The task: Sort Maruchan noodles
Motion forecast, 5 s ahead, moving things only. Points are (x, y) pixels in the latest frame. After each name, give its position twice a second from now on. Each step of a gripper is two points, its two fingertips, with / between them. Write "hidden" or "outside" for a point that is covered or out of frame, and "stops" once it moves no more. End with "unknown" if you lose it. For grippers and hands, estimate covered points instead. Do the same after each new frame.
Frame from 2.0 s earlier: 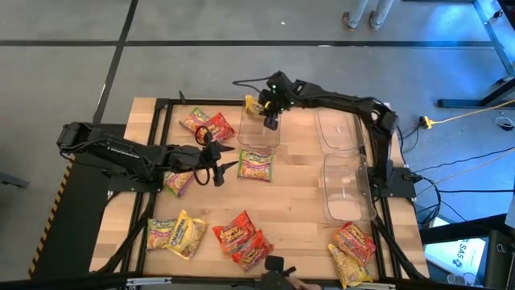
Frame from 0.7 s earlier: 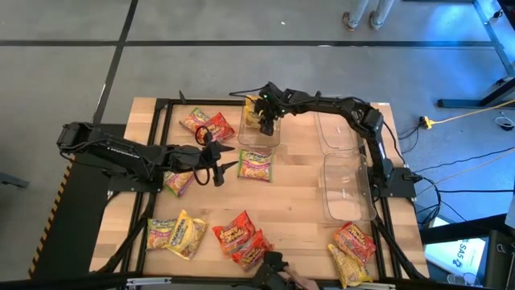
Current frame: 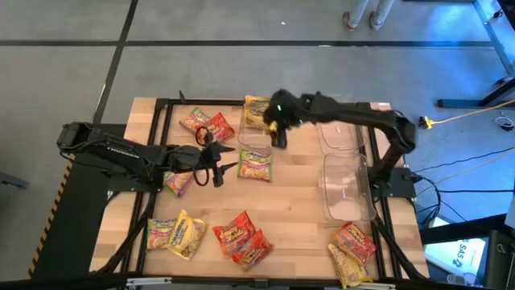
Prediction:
yellow noodle packet: (186, 235) (186, 235) (186, 235) (186, 235) (186, 235) (189, 237) (196, 238) (198, 238) (199, 238) (201, 238) (205, 228)
robot's left gripper: (236, 150)/(239, 163) (243, 161)/(245, 174) (214, 200)/(220, 207) (176, 224)/(186, 228) (168, 225)/(179, 228) (177, 233)/(187, 236) (183, 229)/(192, 231) (193, 234)/(201, 238) (198, 236)/(202, 239) (199, 239)/(199, 239) (195, 221)/(195, 221)
robot's right gripper: (267, 137)/(269, 125) (276, 194)/(273, 182) (278, 202)/(274, 190) (279, 207)/(274, 196) (278, 207)/(273, 195) (278, 207)/(273, 195) (278, 206)/(273, 195) (278, 206)/(273, 194) (278, 206)/(273, 194) (277, 205)/(273, 194) (270, 191)/(269, 179)

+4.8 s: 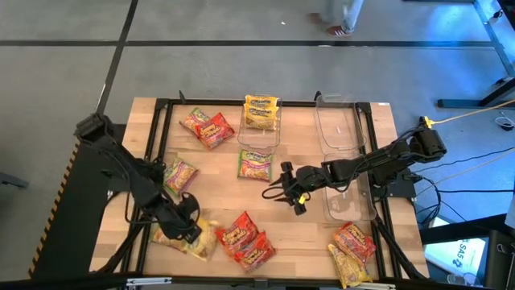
yellow noodle packet: (202, 238) (213, 212) (232, 192) (241, 183) (244, 181) (244, 178) (244, 177) (245, 176) (246, 176) (247, 176) (250, 169)
robot's left gripper: (196, 231)/(196, 231) (204, 209)/(204, 209) (222, 187)/(222, 187) (230, 177)/(230, 177) (235, 176)/(235, 176) (234, 174)/(236, 177) (227, 159)/(232, 172) (230, 169)/(234, 181) (233, 167)/(237, 183) (242, 171)/(245, 186) (244, 175)/(246, 182)
robot's right gripper: (274, 199)/(271, 187) (264, 186)/(264, 172) (257, 189)/(255, 171) (252, 192)/(250, 174) (247, 187)/(246, 173) (247, 183)/(246, 176) (249, 182)/(249, 175) (250, 181)/(249, 175) (250, 181)/(249, 175) (249, 183)/(248, 176) (249, 187)/(247, 174)

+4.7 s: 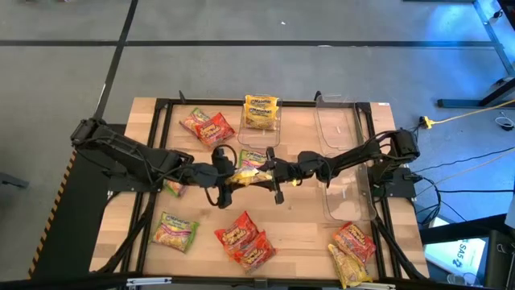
yellow noodle packet: (248, 176) (251, 164) (254, 151) (257, 137) (260, 124) stops
robot's left gripper: (244, 173)/(246, 184) (243, 174)/(244, 181) (245, 151)/(246, 158) (255, 121)/(256, 127) (254, 122)/(255, 128) (254, 130)/(255, 136) (255, 124)/(255, 131) (255, 117)/(257, 125) (263, 144)/(263, 154) (269, 188)/(269, 199) (269, 199)/(269, 210)
robot's right gripper: (249, 183)/(248, 176) (253, 185)/(251, 170) (288, 191)/(284, 177) (291, 199)/(286, 186) (292, 200)/(288, 187) (291, 199)/(287, 186) (291, 199)/(287, 186) (289, 197)/(286, 184) (286, 195)/(283, 182) (294, 209)/(291, 195) (319, 248)/(317, 234)

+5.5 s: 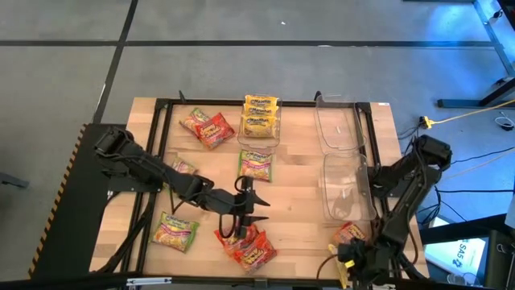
yellow noodle packet: (349, 266) (340, 261) (310, 252) (299, 249) (296, 242) (290, 228) (285, 209) (286, 202) (288, 204) (288, 206) (289, 208)
robot's left gripper: (270, 206)/(269, 218) (269, 208)/(268, 220) (269, 208)/(268, 220) (274, 221)/(271, 232) (275, 223)/(274, 234) (275, 224)/(273, 234) (275, 223)/(274, 233) (278, 211)/(279, 221) (279, 205)/(279, 214) (274, 204)/(275, 213) (274, 203)/(275, 212)
robot's right gripper: (348, 279)/(348, 274) (321, 258)/(321, 258) (294, 221)/(294, 220) (314, 246)/(314, 244) (294, 253)/(292, 246) (288, 205)/(289, 200) (301, 195)/(301, 190) (294, 189)/(294, 176) (286, 191)/(285, 180) (286, 198)/(285, 187) (286, 200)/(286, 190)

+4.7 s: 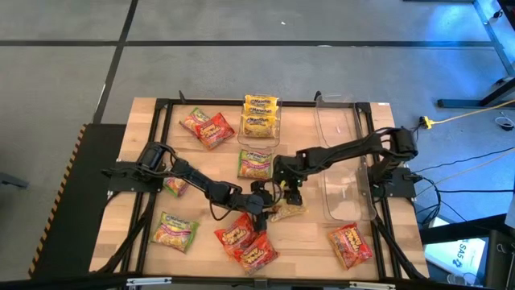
yellow noodle packet: (288, 206) (289, 210) (290, 214) (291, 214) (288, 196) (282, 167) (268, 131) (259, 122) (257, 130) (258, 132) (258, 135)
robot's left gripper: (275, 203)/(276, 212) (274, 202)/(275, 211) (274, 202)/(275, 211) (270, 200)/(271, 209) (255, 202)/(257, 212) (253, 196)/(256, 205) (253, 196)/(256, 206) (254, 193)/(257, 203) (255, 190)/(257, 199) stops
robot's right gripper: (284, 198)/(284, 187) (288, 204)/(288, 196) (288, 209)/(287, 203) (289, 207)/(289, 207) (286, 191)/(286, 191) (284, 163)/(284, 163) (276, 127)/(276, 127) (266, 116)/(266, 116) (261, 125)/(261, 125) (261, 130)/(261, 130) (262, 134)/(263, 126)

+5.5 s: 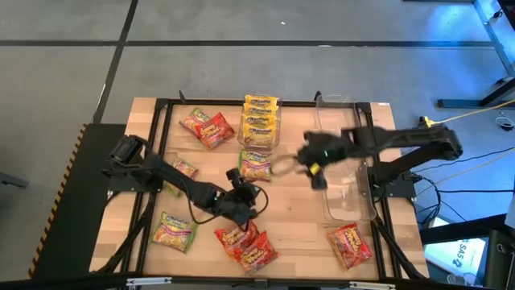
green and pink noodle packet: (255, 165) (255, 165) (261, 179) (264, 194) (267, 196) stops
robot's left gripper: (257, 181)/(260, 190) (255, 159)/(262, 165) (259, 173)/(263, 180) (265, 190)/(267, 199) (259, 199)/(261, 208) (261, 197)/(263, 206) (261, 197)/(263, 206) (261, 197)/(263, 206) (263, 195)/(265, 203) (254, 192)/(256, 201) (253, 196)/(254, 205)
robot's right gripper: (297, 174)/(296, 163) (304, 203)/(303, 194) (298, 203)/(297, 193) (288, 191)/(290, 180) (275, 189)/(278, 177) (274, 193)/(278, 183) (270, 200)/(272, 192) (266, 191)/(271, 183) (266, 196)/(270, 187) stops

